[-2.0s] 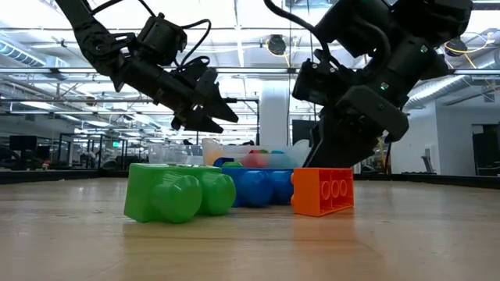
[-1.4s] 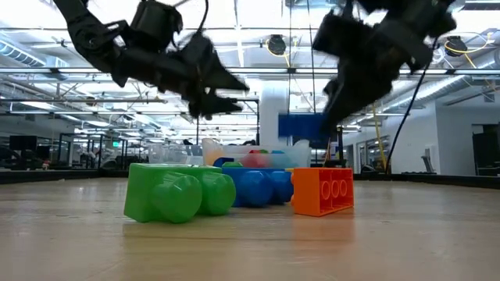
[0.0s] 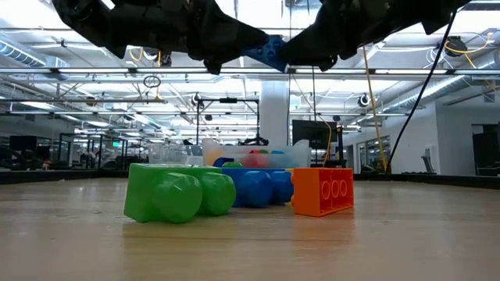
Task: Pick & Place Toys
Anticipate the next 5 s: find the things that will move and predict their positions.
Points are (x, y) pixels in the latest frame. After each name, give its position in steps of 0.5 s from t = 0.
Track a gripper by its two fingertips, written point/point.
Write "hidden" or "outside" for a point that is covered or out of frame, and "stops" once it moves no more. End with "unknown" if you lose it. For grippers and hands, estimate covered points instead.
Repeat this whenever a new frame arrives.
blue flat brick: (266, 52) (268, 94) (271, 124) (274, 145) (276, 157) stops
orange brick: (323, 191) (323, 191) (323, 191) (323, 191) (325, 186) (330, 174) (335, 162) (328, 140) (305, 105) (291, 84) (280, 80)
robot's left gripper: (265, 45)/(264, 39) (258, 76)/(260, 73) (274, 127)/(277, 125) (270, 125)/(280, 114) (254, 84)/(262, 64) (249, 95)/(259, 75) (249, 95)/(259, 75) (256, 90)/(264, 67) (285, 87)/(292, 69) (285, 87)/(291, 75) (285, 73)/(287, 69)
robot's right gripper: (283, 56)/(281, 60) (328, 53)/(324, 61) (326, 57)/(323, 64) (325, 54)/(321, 62) (339, 81)/(313, 100) (354, 181)/(310, 180) (342, 184)/(329, 184) (341, 125)/(336, 126) (311, 92)/(311, 93) (304, 88)/(304, 88) (305, 83)/(305, 85)

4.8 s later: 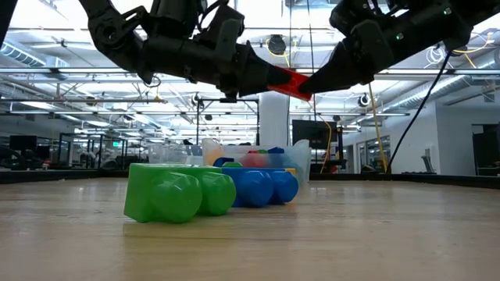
orange brick: (290, 83) (265, 76) (262, 113) (258, 150) (258, 158) stops
green two-stud block: (180, 193) (180, 193) (180, 193) (180, 193) (180, 193) (180, 193) (192, 192) (207, 191) (219, 190) (222, 189) (224, 189)
robot's left gripper: (287, 83)/(289, 79) (262, 75)/(264, 72) (232, 119)/(236, 118) (232, 115)/(241, 108) (232, 69)/(222, 46) (189, 114)/(182, 81) (163, 206)/(177, 192) (185, 188)/(185, 190) (211, 174)/(191, 186) (254, 147)/(219, 165) (245, 192)/(225, 205)
robot's right gripper: (304, 87)/(304, 88) (324, 77)/(322, 80) (326, 71)/(325, 75) (326, 70)/(324, 75) (326, 70)/(324, 75) (326, 69)/(324, 74) (326, 69)/(324, 73) (322, 63)/(321, 68) stops

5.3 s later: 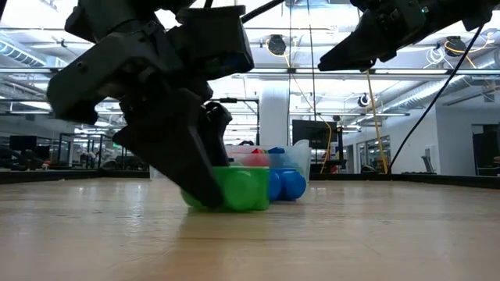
green two-stud block: (226, 189) (260, 74) (276, 29) (276, 32) (278, 62) (279, 99) (284, 129) (287, 145) (283, 158) stops
robot's left gripper: (236, 194)/(222, 200) (262, 91)/(266, 74) (283, 46)/(290, 15) (282, 49)/(289, 19) (283, 40)/outside (278, 22)/outside (271, 43)/(279, 18) (268, 52)/(278, 30) (220, 116)/(235, 105) (214, 163)/(233, 160) (222, 172)/(239, 170)
robot's right gripper: (324, 61)/(321, 66) (334, 57)/(325, 62) (302, 43)/(283, 36) (294, 43)/(284, 35) (291, 49)/(285, 44) (286, 79)/(287, 79) (295, 124)/(297, 123) (288, 114)/(294, 116) (298, 79)/(298, 88) stops

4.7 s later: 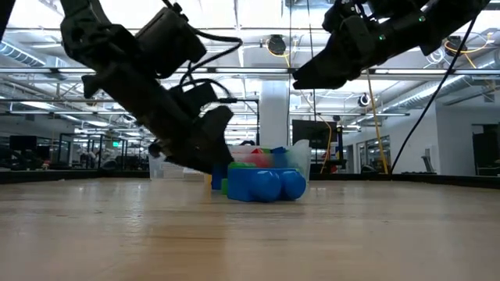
dark blue rounded brick: (223, 173) (222, 173) (233, 112) (223, 112) hidden hidden hidden hidden hidden hidden hidden
green stepped brick: (238, 178) (239, 178) (241, 179) (241, 179) (241, 179) (241, 179) (241, 179) (241, 179) (239, 178) (237, 173) (237, 79)
robot's left gripper: (218, 170)/(238, 168) (226, 171)/(235, 170) (239, 113)/(243, 110) (225, 111)/(230, 110) (217, 134)/(234, 130) (233, 133)/(253, 116) (235, 135)/(252, 102) (234, 162)/(262, 147) (226, 190)/(252, 185) (234, 188)/(244, 185) (238, 79)/(246, 71)

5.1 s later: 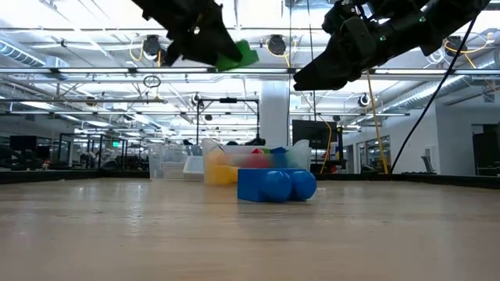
blue two-stud block: (276, 185) (276, 185) (276, 185) (276, 185) (276, 185) (278, 185) (287, 186) (295, 187) stops
green stepped brick: (237, 56) (234, 112) (229, 123) (224, 134) (220, 142) (220, 142) hidden (220, 142) stops
robot's left gripper: (234, 68)/(241, 61) (230, 120)/(238, 118) (227, 150)/(243, 150) (227, 122)/(248, 115) (236, 115)/(260, 97) (251, 158)/(274, 153) (275, 176)/(300, 174) (282, 155)/(306, 152) (279, 167)/(301, 164) (300, 155)/(315, 139) (272, 122)/(288, 106)
robot's right gripper: (298, 78)/(298, 86) (299, 79)/(298, 87) (299, 80)/(298, 87) (300, 81)/(299, 89) (305, 118)/(295, 121) (299, 81)/(291, 89) (304, 83)/(295, 91) (305, 84)/(295, 92) (305, 85)/(295, 92) (305, 85)/(296, 93) (305, 130)/(291, 135)

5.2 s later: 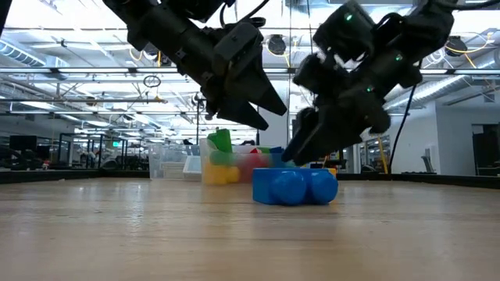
yellow block: (321, 183) (332, 183) stops
small blue one-stud block: hidden hidden hidden (300, 156) (294, 119) (290, 104) (287, 97) (279, 92) (270, 95) (268, 112) (266, 130)
robot's left gripper: (269, 126)/(285, 111) (264, 131)/(280, 117) (264, 131)/(280, 117) (267, 128)/(283, 113) (280, 111)/(306, 77) (285, 104)/(308, 70) (286, 102)/(307, 70) (295, 91)/(295, 89) (272, 92)/(272, 92) (279, 130)/(283, 127) (272, 132)/(288, 120)
robot's right gripper: (300, 156)/(289, 155) (331, 166)/(321, 163) (319, 188)/(306, 184) (311, 155)/(307, 155) (296, 116)/(294, 112) (293, 108)/(292, 103) (289, 100)/(288, 95) (289, 99)/(289, 95) (317, 87)/(317, 83) (321, 86)/(322, 82) (321, 85)/(321, 81)

